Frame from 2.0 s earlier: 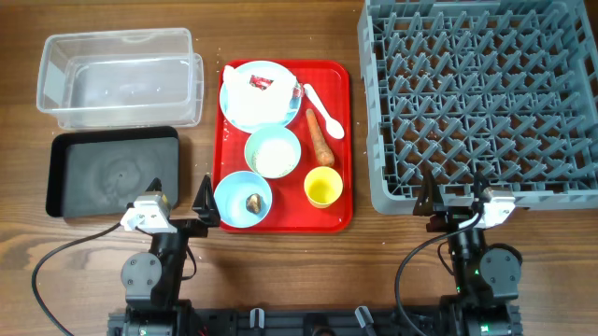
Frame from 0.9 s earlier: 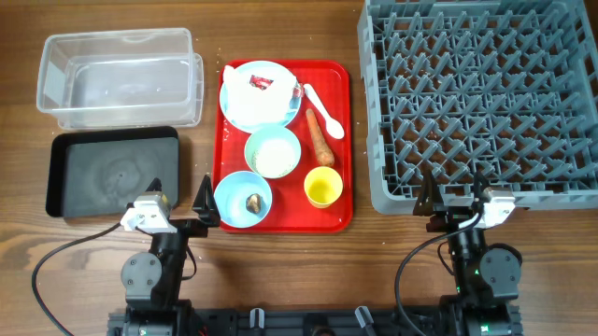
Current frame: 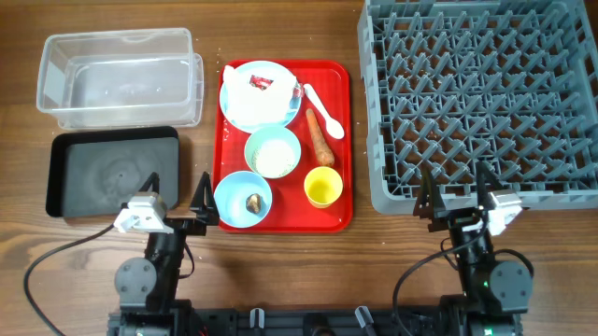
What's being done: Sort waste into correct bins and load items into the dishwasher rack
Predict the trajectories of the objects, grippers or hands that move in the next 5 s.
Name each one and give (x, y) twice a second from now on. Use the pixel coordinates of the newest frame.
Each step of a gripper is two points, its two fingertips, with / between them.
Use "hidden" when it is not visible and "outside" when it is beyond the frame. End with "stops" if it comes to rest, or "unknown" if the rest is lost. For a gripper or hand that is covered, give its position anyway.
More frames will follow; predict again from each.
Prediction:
white napkin: (259, 97) (259, 97) (259, 97) (258, 98) (256, 100) (251, 103) (225, 85) (130, 65) (129, 80) (142, 80) (142, 80)
red wrapper: (273, 86) (273, 86) (273, 86) (273, 86) (276, 86) (280, 79) (267, 48) hidden (103, 73) (91, 81) (91, 81)
robot's left gripper: (157, 173)/(204, 173) (149, 99)/(202, 97) (201, 36)/(250, 37) (250, 66)/(287, 82) (256, 87)/(286, 108) (269, 95)/(269, 95) (245, 48)/(245, 48) (118, 42)/(118, 42) (105, 78)/(134, 48) (115, 48)/(161, 26) (210, 102)/(258, 103)
robot's right gripper: (426, 168)/(477, 162) (429, 130)/(487, 116) (411, 106)/(462, 101) (403, 117)/(450, 118) stops

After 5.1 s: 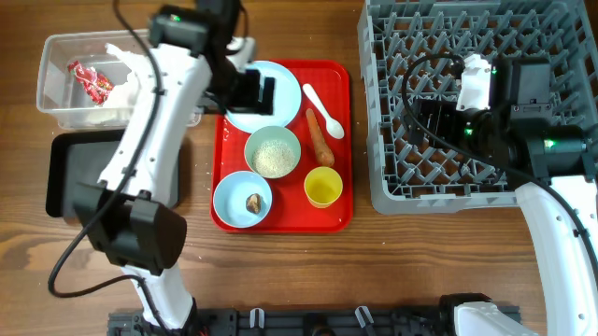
green bowl: (273, 152) (273, 152) (267, 153) (264, 150) (261, 136) (191, 145) (144, 157) (129, 152) (114, 142) (100, 135) (90, 134)
white rice: (274, 158) (274, 158) (267, 161) (265, 157) (261, 143) (189, 152) (138, 165) (126, 172) (117, 180) (112, 184) (113, 185)
robot's left gripper: (224, 109)/(271, 111) (283, 137)/(308, 142) (286, 154)/(296, 155) (290, 153)/(290, 153) (293, 138)/(293, 138) (201, 135)/(201, 135) (143, 145)/(143, 145) (116, 138)/(116, 138) (92, 132)/(92, 132) (84, 123)/(84, 123) (69, 126)/(69, 126)

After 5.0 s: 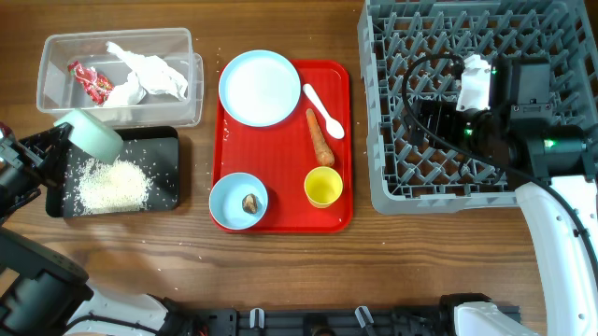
green bowl: (90, 134) (104, 138) (187, 110) (258, 128) (275, 147) (275, 149) (279, 144) stops
blue bowl: (238, 201) (238, 201) (238, 201) (238, 201) (238, 201) (238, 201) (238, 193) (228, 177) (120, 157) (123, 133) (159, 141)
brown food scrap: (249, 203) (249, 203) (249, 203) (249, 203) (249, 203) (249, 203) (249, 198) (240, 184) (119, 165) hidden (133, 169)
robot's left gripper: (69, 126)/(69, 126) (83, 127)/(83, 127) (214, 83)/(214, 83) (287, 129)/(287, 129) (285, 148)/(301, 154) (253, 170)/(291, 174) (268, 194)/(270, 194) (257, 175)/(257, 175) (130, 138)/(130, 138) (112, 120)/(112, 120) (138, 112)/(138, 112)

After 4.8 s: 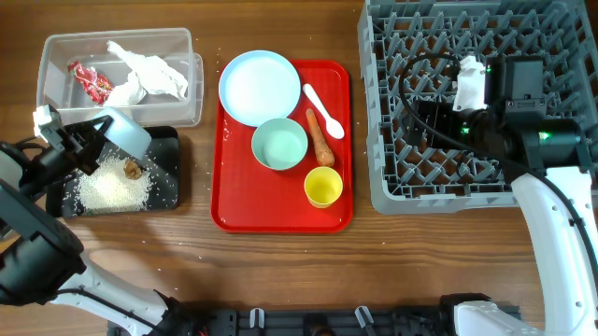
blue bowl: (123, 133) (212, 153) (243, 186) (246, 185) stops
yellow cup: (323, 187) (323, 187) (323, 187) (323, 187) (320, 172) (301, 130) (311, 107) (378, 131) (445, 154) (442, 170) (435, 181)
robot's left gripper: (112, 119)/(112, 119) (242, 148)/(242, 148) (265, 188)/(276, 190) (280, 163)/(314, 168) (308, 180)/(308, 180) (281, 112)/(281, 112) (281, 105)/(281, 105) (283, 106)/(282, 104) (256, 122)/(271, 118) (238, 127)/(257, 124) (233, 131)/(254, 128)
robot's right gripper: (401, 120)/(447, 123) (401, 119)/(447, 122) (401, 118)/(447, 121) (396, 116)/(442, 117) (392, 117)/(438, 118) (360, 101)/(391, 87) (299, 109)/(306, 81) (307, 98)/(310, 84) (438, 131)/(464, 142) (434, 157)/(463, 165) (419, 116)/(460, 127)

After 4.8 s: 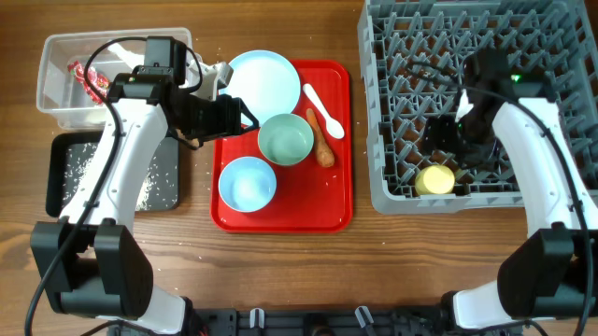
green bowl: (285, 140) (285, 140) (283, 144) (284, 147) (328, 107) hidden (423, 11) (413, 22) (399, 35) (392, 40) (392, 40)
blue bowl: (248, 185) (248, 185) (244, 191) (238, 199) stops
robot's left gripper: (236, 128)/(257, 125) (256, 140)/(284, 149) (188, 137)/(224, 125) (184, 138)/(228, 124) (184, 138)/(228, 124) (184, 138)/(228, 124) (184, 138)/(228, 124) (184, 138)/(228, 124) (184, 138)/(228, 124) (184, 138)/(228, 123) (133, 110)/(171, 79)
robot's right gripper: (425, 152)/(467, 163) (369, 100)/(405, 104) (297, 153)/(313, 155) (308, 153)/(309, 153) (356, 109)/(356, 109) outside outside (422, 7)/(426, 2) (377, 24)/outside (307, 72)/(348, 42) (257, 171)/(281, 166)

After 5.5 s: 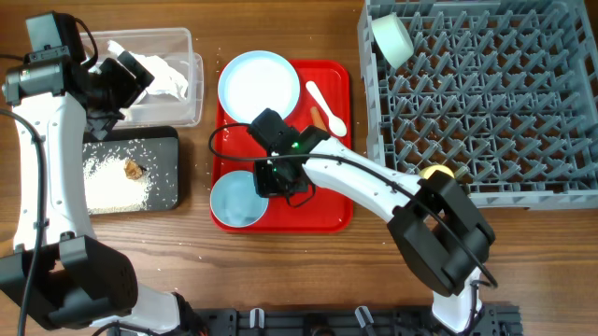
light blue plate: (260, 88) (260, 96) (260, 96) (260, 96) (260, 96) (260, 96) (260, 96) (261, 98) (294, 88) (375, 61) (456, 33)
blue bowl: (239, 199) (286, 150) (444, 67) (439, 69) (419, 86) (401, 108) (397, 115) stops
robot's left gripper: (117, 116)/(150, 80) (117, 116)/(150, 80) (117, 116)/(150, 80) (117, 116)/(150, 80) (117, 116)/(150, 80) (117, 116)/(150, 80) (118, 119)/(151, 83) (128, 128)/(164, 95) (151, 125)/(195, 100) stops
robot's right gripper: (264, 191)/(269, 191) (318, 147)/(318, 147) (457, 69)/(458, 69) (438, 61)/(439, 61) (423, 73)/(428, 67) (366, 87)/(392, 56) (264, 107)/(298, 89) (279, 103)/(298, 106) (295, 124)/(295, 125) (397, 33)/(398, 33) outside

